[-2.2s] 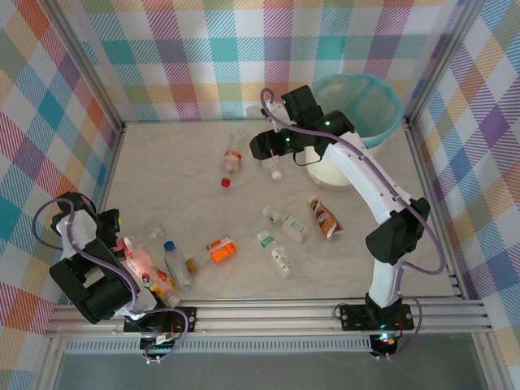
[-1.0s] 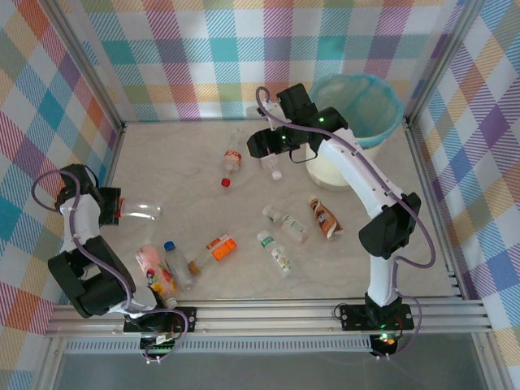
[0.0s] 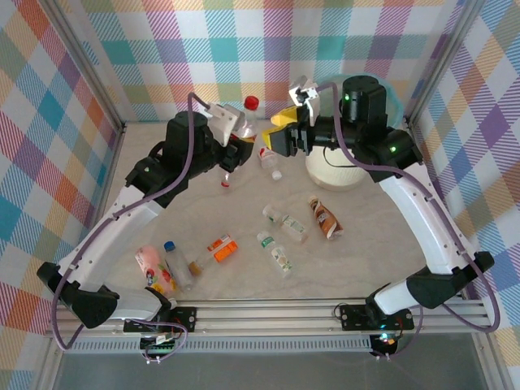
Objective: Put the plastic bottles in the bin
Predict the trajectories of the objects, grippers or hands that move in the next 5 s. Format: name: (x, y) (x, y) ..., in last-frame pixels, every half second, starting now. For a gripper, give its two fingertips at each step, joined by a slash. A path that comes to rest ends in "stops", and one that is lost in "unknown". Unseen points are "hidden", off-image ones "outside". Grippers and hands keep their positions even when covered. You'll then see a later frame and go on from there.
large clear bottle with red cap and red label: (240, 139) (246, 147) (250, 155) (268, 153) (303, 139) (339, 124) (350, 119) (353, 92) (361, 71) (351, 86) (344, 95)
robot's left gripper: (236, 133)/(250, 141) (257, 149)/(267, 159) (253, 152)/(263, 162) (256, 153)/(265, 163) (250, 146)/(270, 164) (234, 135)/(260, 152) (228, 135)/(256, 149) (230, 136)/(258, 150) (227, 136)/(256, 149) (215, 144)/(245, 154) (171, 178)/(205, 176)
robot's right gripper: (263, 135)/(272, 121) (259, 135)/(265, 123) (262, 123)/(270, 115) (261, 123)/(268, 116) (271, 114)/(277, 110) (346, 59)/(357, 57) (347, 74)/(356, 73) (369, 22)/(380, 21) (359, 27)/(370, 25) (350, 50)/(365, 49) (349, 57)/(368, 56)

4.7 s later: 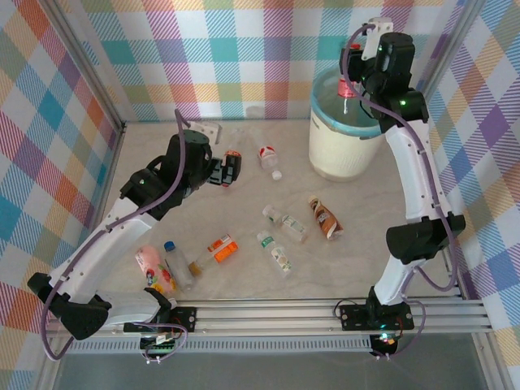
large clear bottle with red cap and red label: (347, 92) (342, 98) stops
clear bottle with blue cap: (179, 266) (179, 266) (179, 266) (181, 263) (185, 258) (188, 254) (191, 246) (193, 232) (206, 194) (228, 164) (235, 164)
pink fruit-label bottle: (156, 275) (156, 275) (156, 275) (152, 276) (147, 278) (142, 279) (136, 283) (130, 287) stops
orange-label bottle with gold cap: (215, 253) (215, 253) (215, 253) (219, 252) (223, 251) (227, 249) (231, 245) (233, 241) stops
robot's left gripper: (201, 151)/(234, 159) (160, 195)/(193, 187) (158, 240)/(187, 224) (158, 271)/(185, 252) (163, 281)/(188, 263) (177, 266)/(199, 250) (188, 244)/(205, 233) (189, 242)/(203, 235) (181, 189)/(195, 185) (223, 168)/(236, 174) (232, 167)/(244, 173)
robot's right gripper: (349, 50)/(367, 49) (348, 62)/(366, 61) (340, 74)/(358, 74) (311, 109)/(327, 108) (306, 113)/(322, 112) (302, 113)/(318, 112) (302, 113)/(318, 112) (296, 119)/(312, 117) (260, 122)/(272, 117) (229, 128)/(235, 121) (231, 140)/(233, 137)

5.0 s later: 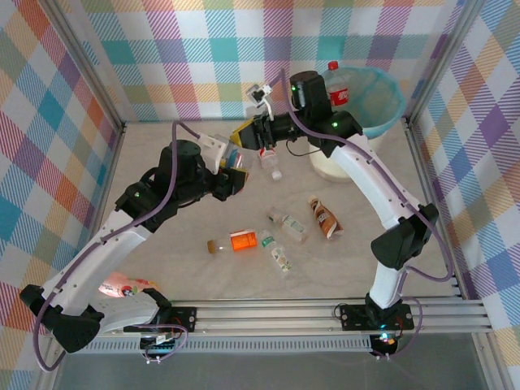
large clear bottle with red cap and red label: (340, 100) (340, 100) (337, 99) (336, 100) (334, 104) (332, 108) (333, 110) stops
clear bottle with blue cap: (235, 164) (264, 119) (352, 98) (343, 109) (344, 118) (344, 126) hidden hidden hidden hidden hidden
robot's left gripper: (232, 166)/(244, 173) (220, 155)/(247, 166) (211, 149)/(241, 159) (212, 154)/(242, 162) (211, 160)/(242, 167) (211, 161)/(241, 169) (148, 185)/(182, 172) (137, 261)/(162, 237) (137, 286)/(150, 256) (123, 284)/(133, 255) (122, 291)/(131, 262)
robot's right gripper: (231, 140)/(233, 137) (263, 91)/(269, 86) (354, 68)/(364, 68) (334, 85)/(343, 83) (332, 96)/(341, 95) (338, 113)/(352, 115) (339, 95)/(361, 100) (316, 93)/(339, 95) (304, 103)/(325, 104) (298, 110)/(319, 110) (297, 113)/(318, 112)

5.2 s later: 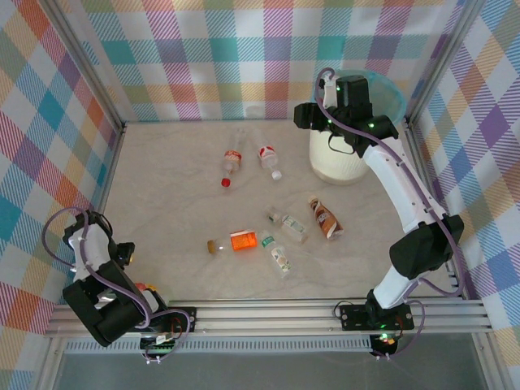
pink fruit-label bottle: (132, 288) (132, 286) (136, 277) (139, 268) (143, 258) (152, 228) (159, 215) (164, 208) (170, 216) (184, 195) (192, 182)
robot's left gripper: (121, 293)/(129, 264) (117, 293)/(124, 263) (123, 296)/(131, 267) (132, 296)/(139, 271) (119, 260)/(124, 238) (117, 233)/(128, 203) (145, 220)/(155, 194) (155, 224)/(166, 199) (164, 221)/(172, 204) (155, 163)/(169, 146) (183, 188)/(201, 168)
robot's right gripper: (297, 113)/(318, 112) (297, 113)/(318, 112) (297, 113)/(319, 112) (297, 113)/(319, 112) (295, 114)/(315, 113) (280, 117)/(299, 114) (279, 119)/(298, 116) (280, 120)/(298, 117) (280, 123)/(299, 120) (280, 118)/(298, 115) (279, 117)/(297, 114)

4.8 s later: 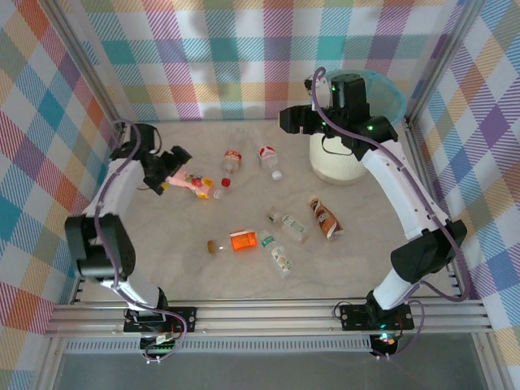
pink fruit-label bottle: (192, 183) (192, 182) (192, 181) (206, 164) (239, 146) (258, 158) (262, 159) (269, 147) (299, 97) (346, 93) (353, 114)
robot's left gripper: (169, 184)/(188, 162) (192, 194)/(209, 175) (197, 193)/(208, 180) (188, 150)/(204, 142) (246, 159)/(260, 171) (260, 158)/(271, 173) (264, 164)/(274, 179) (256, 153)/(274, 178) (236, 129)/(263, 152) (233, 138)/(261, 157) (235, 140)/(263, 158)
robot's right gripper: (280, 117)/(298, 114) (279, 118)/(297, 115) (279, 122)/(297, 119) (282, 120)/(300, 115) (275, 117)/(287, 110) (266, 132)/(273, 126) (264, 137)/(267, 133) (267, 128)/(272, 124) (303, 78)/(317, 72) (347, 64)/(368, 62) (341, 100)/(360, 99)

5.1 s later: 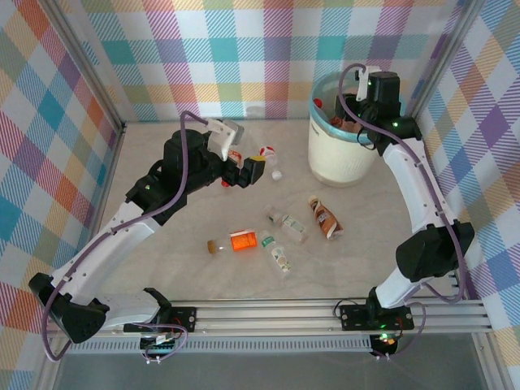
pink fruit-label bottle: (353, 118) (350, 121) (345, 125) hidden hidden hidden hidden hidden hidden hidden hidden
orange-label bottle with gold cap: (234, 241) (234, 241) (234, 241) (234, 241) (234, 241) (234, 241) (234, 240) (234, 238) (237, 219) (242, 195) (246, 186)
robot's left gripper: (235, 140)/(263, 158) (234, 141)/(262, 159) (235, 144)/(263, 162) (229, 143)/(258, 159) (227, 172)/(250, 193) (225, 216)/(233, 243) (226, 227)/(232, 250) (227, 231)/(232, 248) (222, 214)/(229, 230) (233, 187)/(243, 203) (240, 177)/(251, 192)
robot's right gripper: (341, 101)/(360, 100) (343, 104)/(362, 105) (334, 115)/(350, 116) (333, 112)/(356, 115) (339, 98)/(363, 101) (315, 118)/(337, 117) (313, 125)/(335, 123) (313, 126)/(335, 124) (309, 127)/(329, 123) (266, 158)/(273, 144) (258, 176)/(260, 158)

